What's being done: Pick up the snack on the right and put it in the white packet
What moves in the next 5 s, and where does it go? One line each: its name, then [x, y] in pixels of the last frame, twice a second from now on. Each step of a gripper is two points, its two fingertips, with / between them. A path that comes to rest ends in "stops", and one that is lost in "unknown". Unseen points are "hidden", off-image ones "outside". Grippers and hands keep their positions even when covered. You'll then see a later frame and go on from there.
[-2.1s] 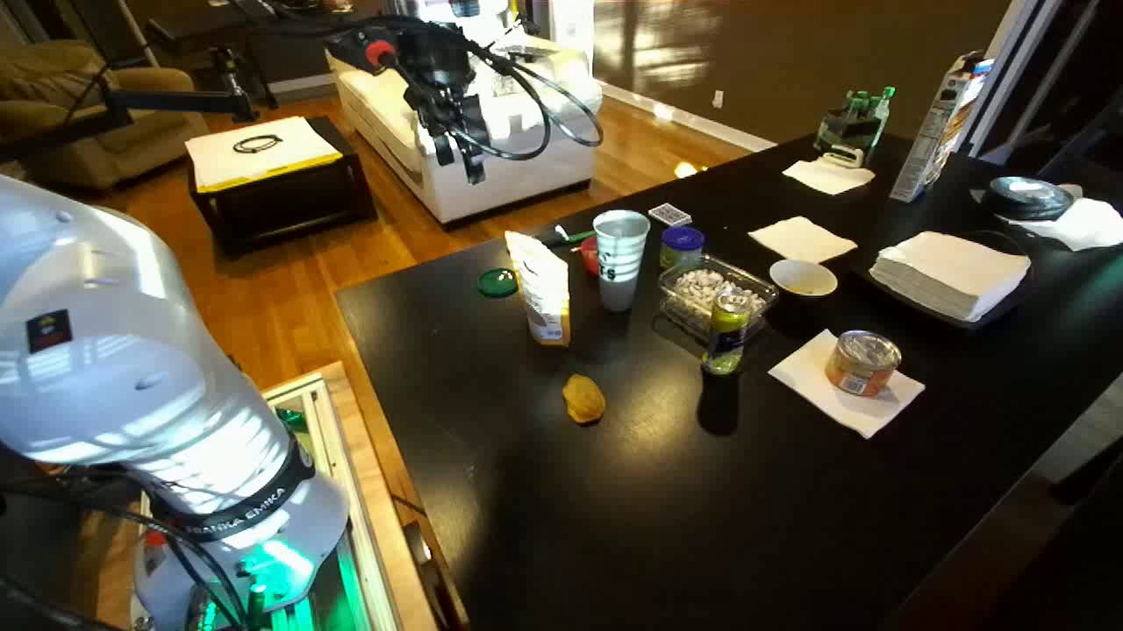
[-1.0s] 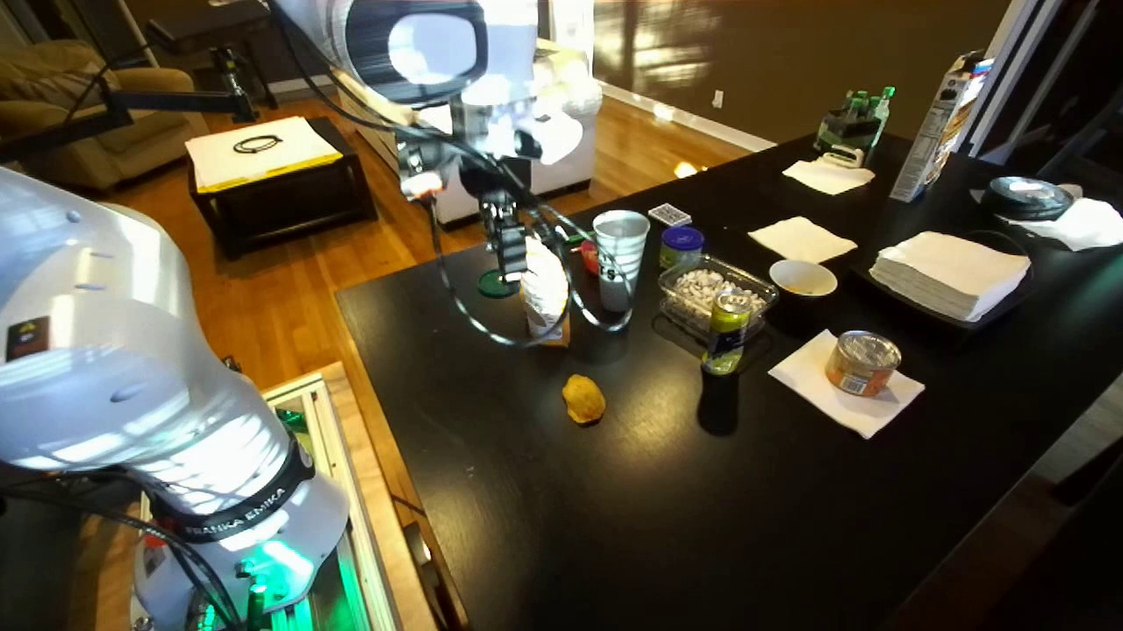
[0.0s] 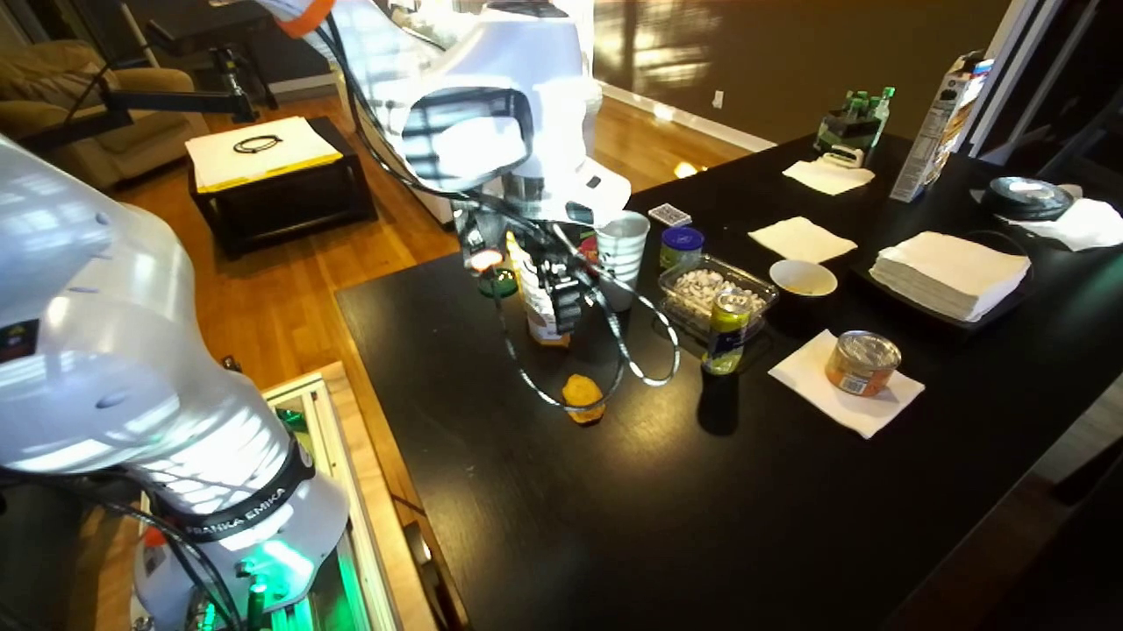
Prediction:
yellow dried mango slice: [584, 400] [584, 400] [584, 400] [584, 400] [584, 400] hidden hidden hidden hidden hidden [544, 296]
gripper: [566, 331]/[548, 290] [582, 371]/[552, 333] [584, 398]/[549, 365] [584, 416]/[551, 378] [595, 421]/[563, 380] [597, 427]/[566, 384] [589, 422]/[570, 395] [579, 409]/[570, 395] [580, 387]/[576, 382] [565, 347]/[560, 342] [559, 306]/[553, 304]

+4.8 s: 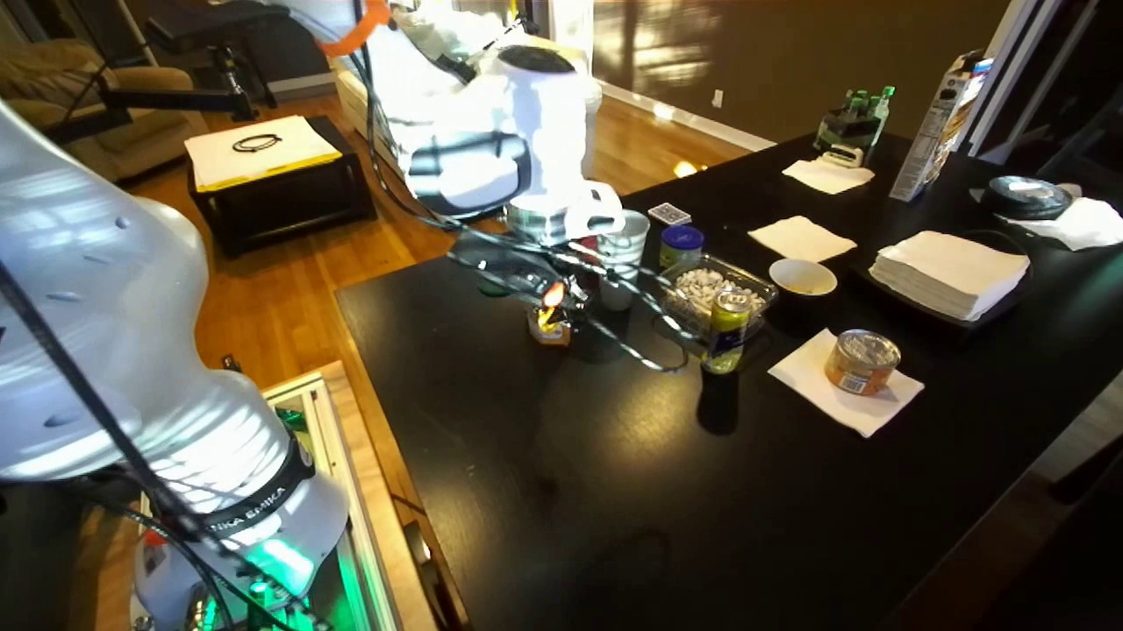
yellow dried mango slice: [549, 321] [536, 258] [524, 203] [523, 200] [533, 215] [540, 223] [542, 234] hidden hidden hidden hidden
gripper: [554, 331]/[548, 328] [554, 263]/[546, 263] [532, 217]/[525, 219] [531, 210]/[524, 213] [542, 222]/[536, 225] [547, 228]/[541, 231] [549, 235]/[542, 238] [561, 228]/[534, 241] [574, 214]/[525, 237] [578, 207]/[521, 221] [554, 193]/[490, 191]

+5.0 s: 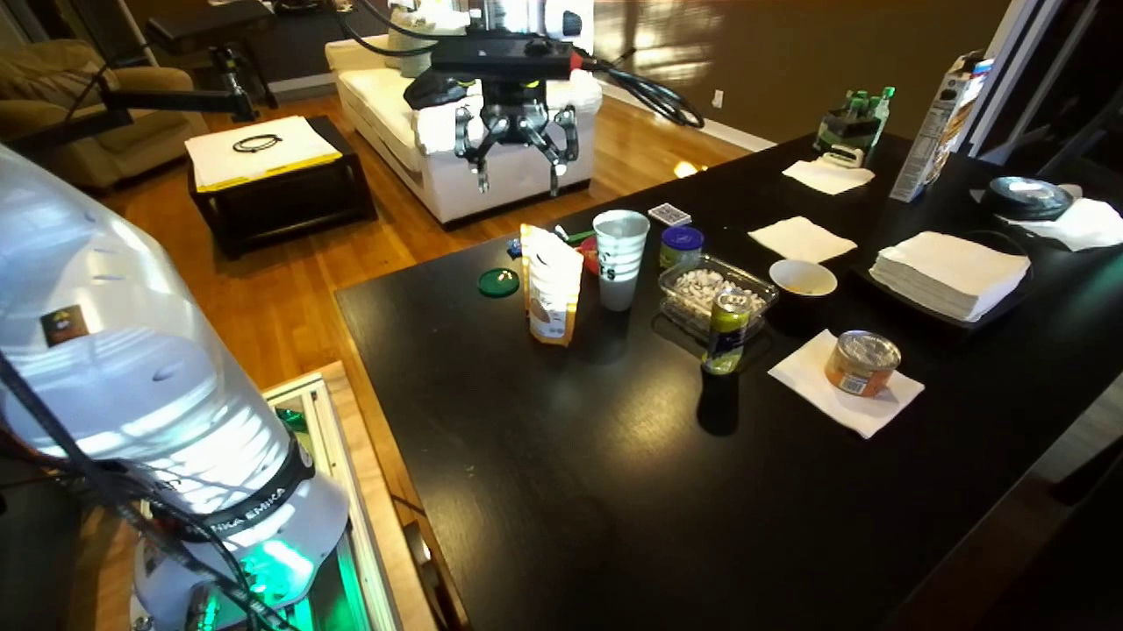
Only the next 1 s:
gripper: [554, 193]/[490, 191] [526, 184]/[468, 165] [514, 167]/[470, 134]

